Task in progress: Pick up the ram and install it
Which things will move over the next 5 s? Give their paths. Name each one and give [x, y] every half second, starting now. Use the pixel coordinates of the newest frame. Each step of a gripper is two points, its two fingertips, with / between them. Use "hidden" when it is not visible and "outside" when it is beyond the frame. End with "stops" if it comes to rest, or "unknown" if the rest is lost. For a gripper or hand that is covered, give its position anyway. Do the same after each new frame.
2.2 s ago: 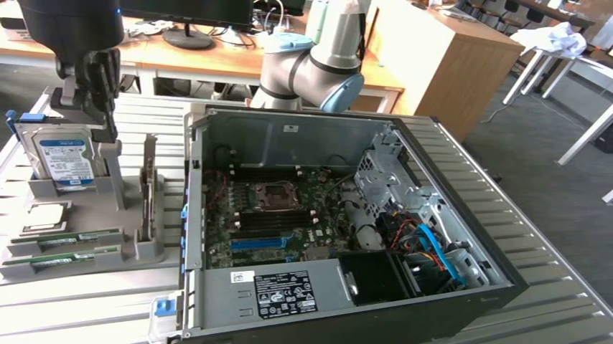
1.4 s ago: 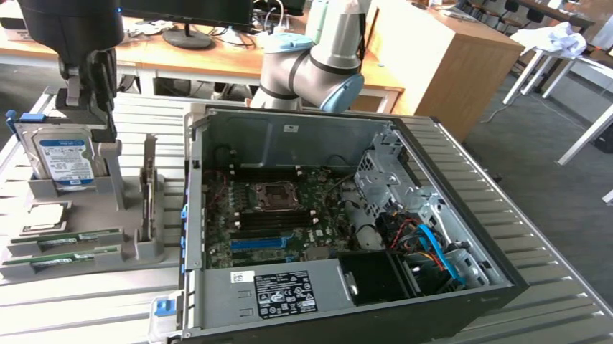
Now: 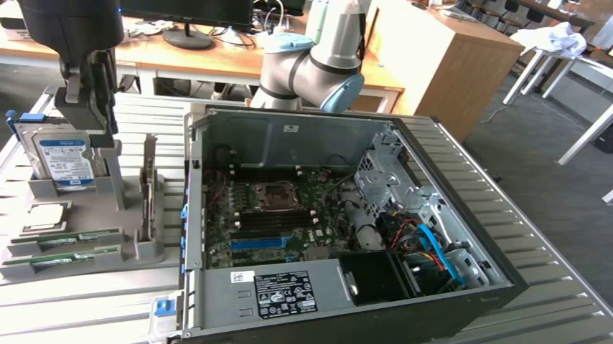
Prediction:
black Robotiq gripper: [102, 146]/[104, 142] [102, 147]/[104, 143] [99, 148]/[101, 144] [95, 148]/[97, 144] [94, 151]/[96, 147] [92, 153]/[94, 149] [92, 156]/[94, 152] [93, 159]/[95, 155] [93, 162]/[95, 159] [94, 165]/[96, 161] [95, 167]/[97, 163]

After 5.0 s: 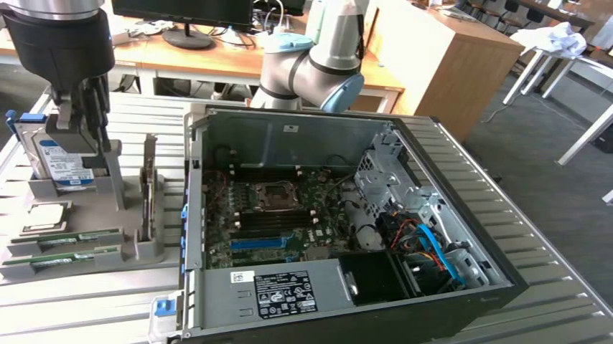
black Robotiq gripper: [95, 167]/[97, 163] [95, 169]/[97, 165] [96, 171]/[98, 167] [96, 173]/[98, 169] [97, 175]/[99, 171] [97, 177]/[99, 173] [97, 178]/[99, 174] [98, 180]/[100, 176] [98, 181]/[100, 177] stops

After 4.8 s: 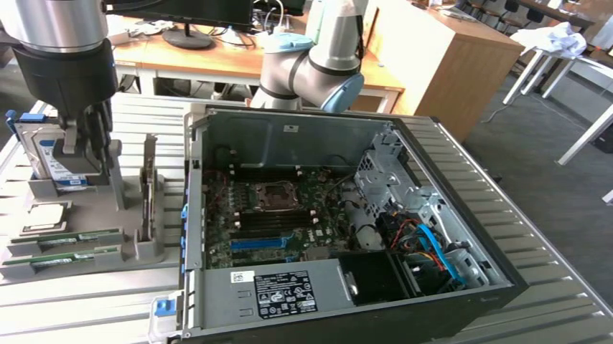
black Robotiq gripper: [99, 184]/[101, 181] [99, 186]/[101, 182] [99, 188]/[101, 184] [99, 190]/[101, 186] [99, 192]/[101, 188] [100, 193]/[102, 189] [100, 195]/[102, 191] [100, 196]/[102, 192] stops

